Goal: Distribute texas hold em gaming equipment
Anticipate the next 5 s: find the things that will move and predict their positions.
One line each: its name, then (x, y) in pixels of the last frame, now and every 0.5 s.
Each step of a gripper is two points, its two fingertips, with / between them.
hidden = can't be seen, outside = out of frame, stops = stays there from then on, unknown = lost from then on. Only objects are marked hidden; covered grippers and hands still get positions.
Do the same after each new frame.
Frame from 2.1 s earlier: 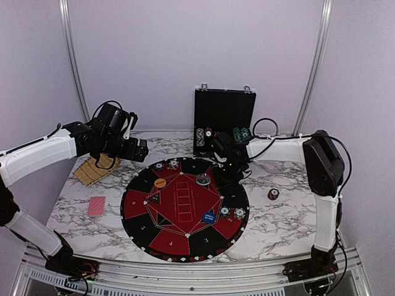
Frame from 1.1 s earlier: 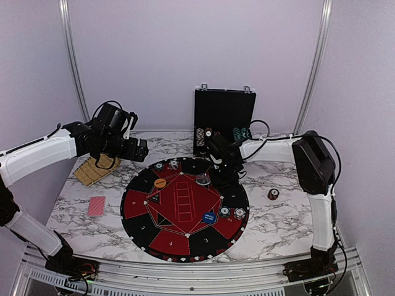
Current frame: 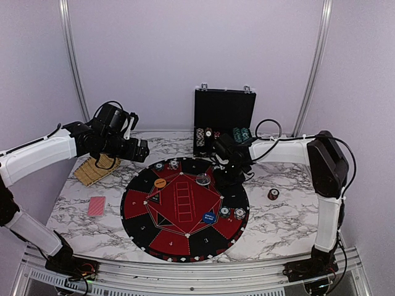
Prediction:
right gripper: (220, 188)/(215, 178) (245, 189)/(242, 175) (267, 191)/(266, 178) (270, 194)/(269, 183) (270, 197)/(270, 187) (270, 197)/(270, 188) (271, 195)/(271, 187) (267, 195)/(266, 186) (251, 210)/(248, 201) (234, 226)/(231, 218) (227, 232)/(223, 224)

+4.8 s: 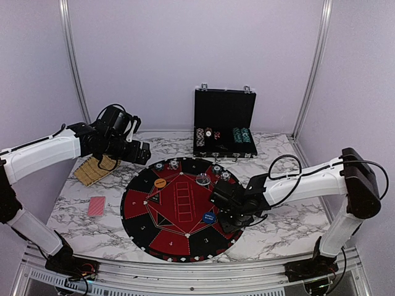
right gripper: (227, 232)/(223, 224) (226, 232)/(223, 224) (227, 232)/(222, 222) (235, 216)/(231, 204) (256, 202)/(254, 190) (267, 196)/(267, 184) (270, 199)/(269, 189) (269, 197)/(268, 189) (263, 192)/(262, 183) (258, 186)/(256, 177) (217, 182)/(214, 174)

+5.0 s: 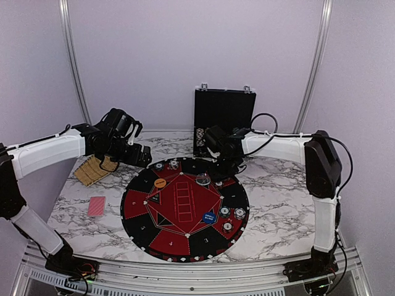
left gripper: (147, 165)/(151, 154) (147, 165)/(151, 154) (158, 175)/(163, 164) (169, 185)/(176, 175) (177, 191)/(185, 183) (183, 196)/(190, 188) (188, 200)/(195, 193) (187, 197)/(194, 191) (182, 191)/(189, 185) (173, 181)/(179, 176) (169, 179)/(175, 173)
right gripper: (214, 181)/(211, 173) (183, 198)/(179, 190) (200, 192)/(196, 181) (217, 185)/(213, 173) (227, 181)/(223, 168) (231, 179)/(227, 166) (235, 176)/(231, 163) (235, 176)/(231, 163) (234, 177)/(230, 164) (233, 179)/(230, 166) (233, 181)/(229, 168)

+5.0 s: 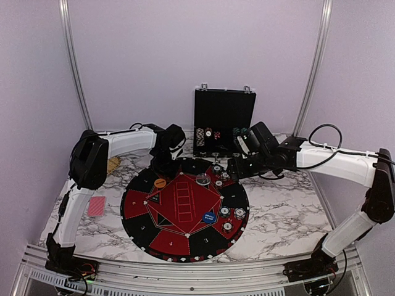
left gripper: (169, 179)/(175, 173) (167, 178)/(173, 172) (167, 178)/(172, 172) (165, 178)/(171, 172) (163, 179)/(170, 173) (161, 180)/(169, 175) (160, 182)/(168, 176) (160, 183)/(169, 175) (154, 181)/(165, 171) (140, 180)/(150, 168) (114, 185)/(129, 174)
right gripper: (233, 181)/(229, 168) (232, 181)/(228, 168) (232, 181)/(228, 168) (232, 181)/(228, 168) (232, 181)/(228, 168) (233, 182)/(229, 169) (233, 183)/(230, 170) (233, 183)/(230, 170) (233, 182)/(229, 169) (232, 180)/(228, 167) (226, 174)/(221, 161)

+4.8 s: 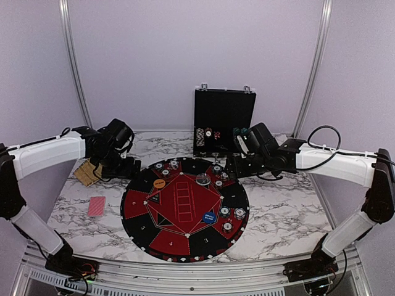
red-backed card deck: (96, 206) (96, 206) (96, 206) (97, 206) (99, 205) (101, 205) (103, 205) (103, 204) (102, 202) (104, 198) (118, 194)
left gripper: (131, 179)/(140, 165) (79, 196)/(108, 190) (78, 202)/(106, 196) (82, 207)/(109, 202) (86, 208)/(111, 203) (90, 209)/(113, 204) (92, 210)/(114, 204) (92, 209)/(114, 204) (91, 207)/(113, 202) (92, 201)/(114, 198) (105, 195)/(127, 194)
right gripper: (231, 179)/(227, 166) (217, 164)/(210, 152) (214, 162)/(203, 150) (215, 162)/(204, 151) (218, 164)/(206, 152) (220, 165)/(207, 153) (222, 166)/(208, 154) (222, 166)/(208, 154) (223, 166)/(209, 154) (224, 166)/(211, 154) (221, 170)/(209, 159)

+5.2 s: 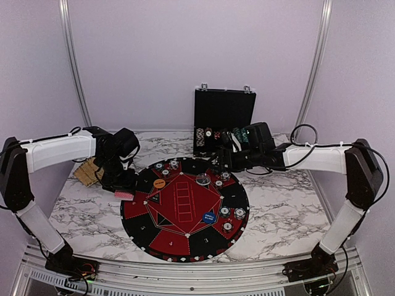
red-backed card deck: (125, 192) (146, 197) (157, 201) (161, 201) stops
left gripper: (113, 192)/(135, 192) (133, 195)/(155, 201) (145, 197)/(165, 206) (149, 197)/(169, 207) stops
right gripper: (218, 173)/(208, 162) (199, 181)/(189, 172) (190, 186)/(180, 180) (181, 190)/(173, 183) (175, 193)/(170, 185) (172, 194)/(168, 187) (170, 195)/(167, 190) (169, 194)/(168, 191) (170, 194)/(169, 191) (172, 193)/(171, 190) (173, 192)/(172, 189)

